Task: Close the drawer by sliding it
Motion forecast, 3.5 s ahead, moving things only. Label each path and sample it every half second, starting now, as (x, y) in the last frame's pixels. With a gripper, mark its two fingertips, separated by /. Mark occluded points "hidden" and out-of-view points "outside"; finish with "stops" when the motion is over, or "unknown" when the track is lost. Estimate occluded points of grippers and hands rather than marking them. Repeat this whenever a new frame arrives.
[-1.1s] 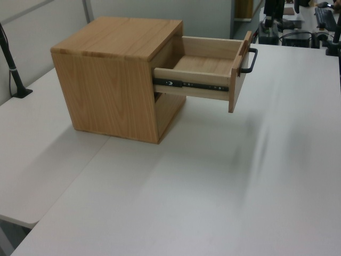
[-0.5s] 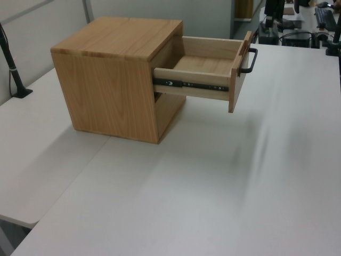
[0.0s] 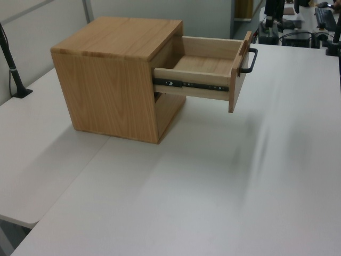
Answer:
wooden drawer with black handle: (204, 69) (204, 69) (204, 69) (191, 68) (166, 65) (141, 63) (134, 62) (134, 62)
gripper: (276, 18)/(269, 27) (274, 29)/(272, 31) (269, 49)/(269, 49) (249, 68)/(249, 68) (218, 62)/(218, 62) (187, 61)/(187, 61) (180, 60)/(180, 60) (199, 59)/(198, 59)

